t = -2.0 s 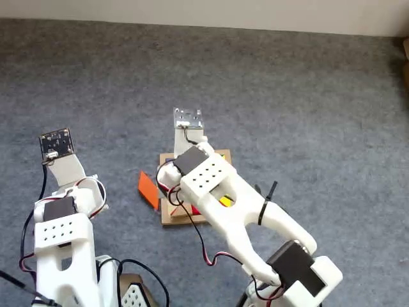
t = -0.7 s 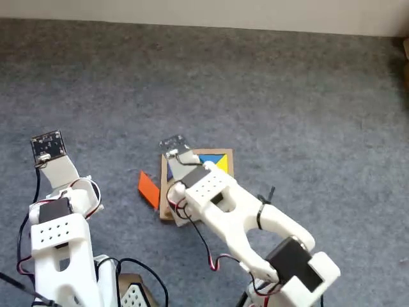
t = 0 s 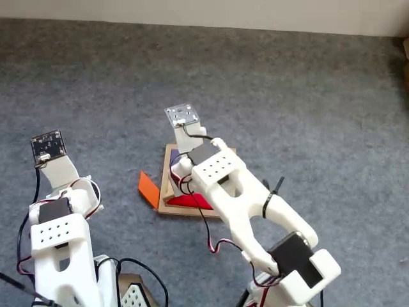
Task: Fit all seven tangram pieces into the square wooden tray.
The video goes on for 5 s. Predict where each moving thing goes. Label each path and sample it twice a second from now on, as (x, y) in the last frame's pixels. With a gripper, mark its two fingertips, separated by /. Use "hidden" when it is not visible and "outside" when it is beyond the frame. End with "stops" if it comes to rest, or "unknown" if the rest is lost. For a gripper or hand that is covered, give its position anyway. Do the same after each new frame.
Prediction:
small tan triangle piece: (174, 191) hidden hidden hidden hidden (189, 178) (189, 178) (189, 178) (189, 178) (189, 178) hidden
left gripper: (86, 209)/(93, 206) (86, 209)/(93, 206) (85, 209)/(93, 206) (85, 209)/(93, 205) (85, 209)/(93, 205) (85, 208)/(92, 204) (89, 202)/(97, 200) (116, 195)/(126, 195) (124, 198)/(138, 198) (86, 193)/(97, 189) (59, 205)/(69, 199)
right gripper: (187, 191)/(180, 193) (181, 187)/(175, 191) (183, 184)/(176, 188) (185, 181)/(178, 185) (190, 177)/(183, 180) (212, 168)/(205, 169) (239, 168)/(231, 169) (269, 180)/(261, 181) (276, 191)/(268, 191) (238, 179)/(229, 182) (173, 191)/(158, 199)

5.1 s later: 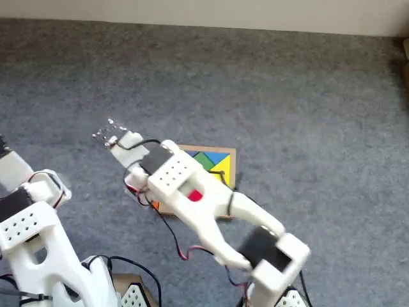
orange parallelogram piece: (149, 190) (150, 193) (149, 187) (148, 180) (171, 175) (177, 181) (181, 192) stops
right gripper: (162, 193)/(145, 202) (157, 191)/(142, 200) (155, 182)/(141, 191) (153, 173)/(140, 181) (179, 171)/(165, 171) (184, 179)/(170, 177) (189, 185)/(172, 186) (192, 177)/(167, 181) (198, 165)/(174, 171) (199, 181)/(185, 186) (195, 198)/(188, 203)

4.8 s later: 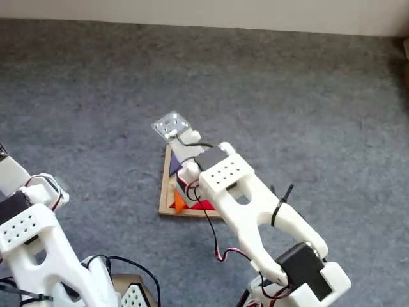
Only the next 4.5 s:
orange parallelogram piece: (182, 193) (181, 194) (176, 186) stops
left gripper: (54, 210)/(63, 203) (53, 209)/(63, 203) (53, 209)/(63, 203) (76, 192)/(86, 187) (99, 175)/(109, 172) (104, 175)/(112, 175) (115, 195)/(123, 196) (116, 203)/(124, 204) (117, 207)/(125, 209) (118, 209)/(125, 210)
right gripper: (199, 195)/(192, 200) (190, 203)/(183, 208) (184, 198)/(178, 203) (213, 187)/(205, 191) (242, 176)/(233, 178) (252, 187)/(243, 189) (256, 194)/(247, 196) (263, 213)/(254, 214) (265, 218)/(256, 219) (265, 218)/(256, 219)

